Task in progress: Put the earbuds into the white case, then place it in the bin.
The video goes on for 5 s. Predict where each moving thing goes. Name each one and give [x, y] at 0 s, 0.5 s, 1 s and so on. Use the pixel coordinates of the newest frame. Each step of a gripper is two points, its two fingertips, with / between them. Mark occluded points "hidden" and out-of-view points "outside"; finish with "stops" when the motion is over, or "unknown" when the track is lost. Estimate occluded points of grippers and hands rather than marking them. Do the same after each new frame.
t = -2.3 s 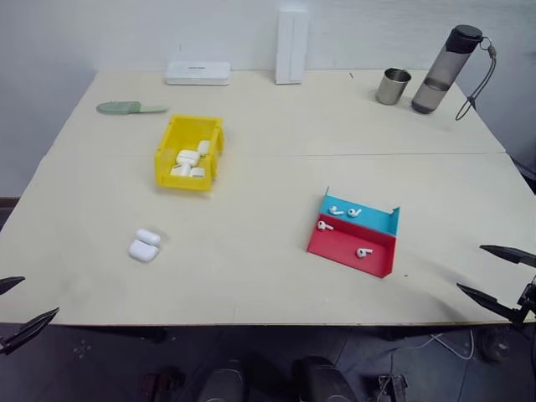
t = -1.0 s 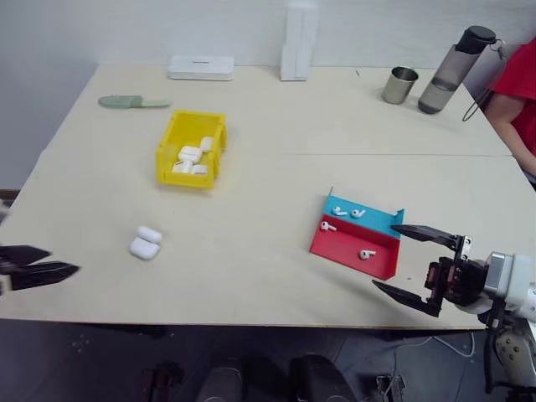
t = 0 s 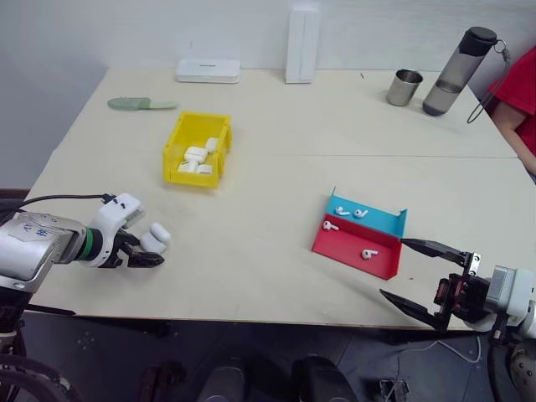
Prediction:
white earbud charging case: [155, 239] [154, 237] [153, 234] [152, 232] [152, 231] [178, 229] [231, 241] [275, 264] [281, 268] stops
left gripper: [146, 244]/[165, 260] [145, 236]/[158, 254] [144, 228]/[156, 251] [143, 220]/[154, 247] [147, 221]/[157, 247] [178, 216]/[184, 246] [236, 225]/[239, 262] [283, 245]/[286, 289] [289, 250]/[292, 292] stops
right gripper: [399, 240]/[379, 290] [400, 246]/[380, 296] [402, 251]/[382, 301] [403, 256]/[383, 306] [403, 258]/[383, 308] [395, 252]/[376, 309] [429, 262]/[409, 318] [458, 273]/[439, 312] [379, 241]/[377, 267] [375, 244]/[373, 265] [371, 247]/[370, 264]

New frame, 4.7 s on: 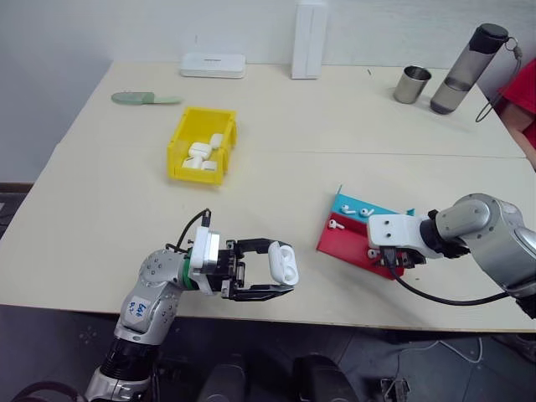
white earbud charging case: [283, 264] [281, 267] [281, 268] [282, 250] [280, 250] [278, 249] [279, 250] [279, 253] [281, 256] [285, 258] [289, 258]
white earbud: [374, 253] [373, 255] [366, 256] [319, 210] [288, 226] [285, 233] [286, 238] [286, 242] [286, 244] [289, 246] [294, 247]
left gripper: [291, 245]/[294, 288] [288, 249]/[292, 291] [288, 250]/[291, 292] [295, 234]/[294, 276] [289, 233]/[291, 276] [286, 230]/[287, 276] [286, 232]/[287, 277] [286, 234]/[287, 279] [287, 238]/[289, 282] [291, 240]/[292, 284] [295, 240]/[296, 284]
right gripper: [373, 245]/[372, 265] [369, 249]/[369, 263] [363, 250]/[363, 261] [312, 202]/[310, 219] [281, 218]/[280, 235] [280, 224]/[278, 240] [281, 228]/[280, 245] [282, 233]/[281, 249] [282, 235]/[281, 251] [285, 238]/[284, 253] [291, 239]/[290, 255]

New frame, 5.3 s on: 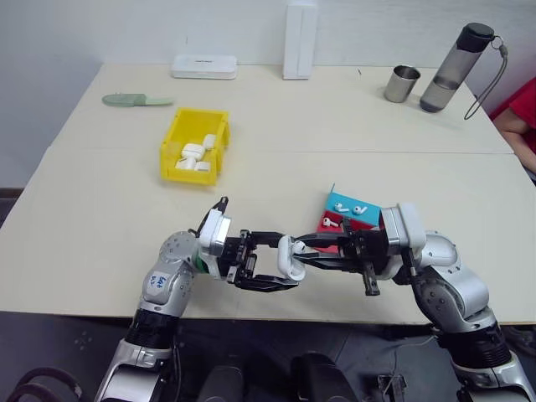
white earbud charging case: [291, 258] [289, 258] [295, 261] [292, 257] [287, 253] [287, 257] [289, 256] [282, 250] [269, 243] stops
white earbud: [297, 248] [293, 246] [300, 249] [305, 248] [300, 244] [297, 248] [295, 247] [286, 240] [273, 233] stops
left gripper: [297, 240]/[299, 284] [294, 240]/[297, 284] [299, 243]/[302, 287] [299, 240]/[301, 282] [294, 237]/[296, 278] [292, 241]/[295, 283] [295, 240]/[297, 282] [290, 233]/[291, 274] [278, 226]/[280, 267] stops
right gripper: [294, 240]/[293, 255] [288, 237]/[287, 253] [296, 240]/[296, 256] [302, 239]/[302, 255] [297, 236]/[299, 252] [293, 241]/[296, 255] [289, 238]/[300, 276] [352, 233]/[352, 277] [460, 232]/[433, 259] [404, 189]/[391, 216] [360, 184]/[361, 209]

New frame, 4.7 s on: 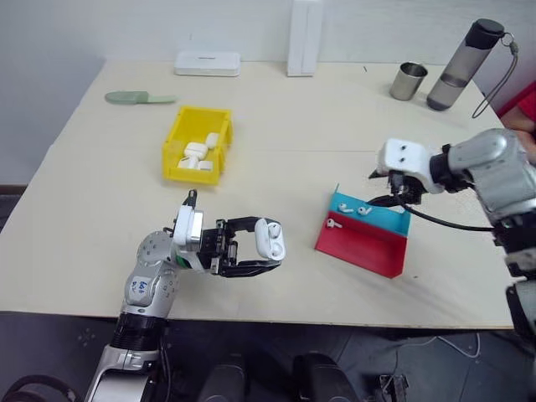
white earbud charging case: [270, 240] [273, 242] [274, 242] [274, 240] [274, 240] [274, 240] [274, 240] [281, 223] [283, 221] [284, 225] [285, 229]
white earbud: [274, 229] [276, 232] [277, 232] [278, 229] [278, 229] [278, 229] [278, 229] [285, 213] [288, 212] [289, 216] [289, 220]
white earbud: [363, 211] [355, 207] [352, 206] [353, 205] [353, 204] [352, 203] [361, 174] [328, 184] [292, 224] [293, 225] [291, 232]
left gripper: [279, 223]/[281, 264] [281, 225]/[284, 266] [282, 225]/[286, 266] [282, 223]/[286, 264] [282, 223]/[286, 264] [282, 223]/[286, 264] [282, 223]/[286, 264] [290, 206]/[294, 246] [293, 206]/[296, 245] [294, 209]/[296, 250] [293, 215]/[296, 253]
right gripper: [368, 178]/[366, 203] [355, 188]/[357, 212] [346, 193]/[350, 212] [342, 197]/[346, 208] [346, 197]/[349, 207] [347, 199]/[350, 207] [356, 170]/[358, 180] [324, 178]/[324, 193] [290, 218]/[289, 232] [291, 219]/[290, 233] [289, 226]/[287, 240]

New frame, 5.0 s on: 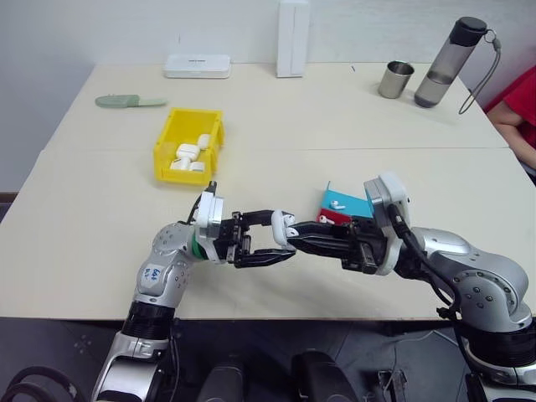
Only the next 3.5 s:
white earbud charging case: [285, 229] [290, 230] [296, 232] [301, 234] [301, 235] [213, 154] [201, 135] [198, 154]
left gripper: [293, 215]/[296, 253] [297, 216]/[300, 252] [302, 217]/[305, 253] [307, 219]/[309, 255] [305, 219]/[305, 255] [208, 142]/[224, 167] [193, 130]/[214, 143] [173, 115]/[201, 142]
right gripper: [289, 226]/[287, 240] [287, 228]/[286, 239] [285, 231]/[283, 240] [282, 235]/[281, 240] [314, 239]/[314, 243] [407, 205]/[379, 236] [421, 190]/[382, 224] [420, 196]/[383, 232]

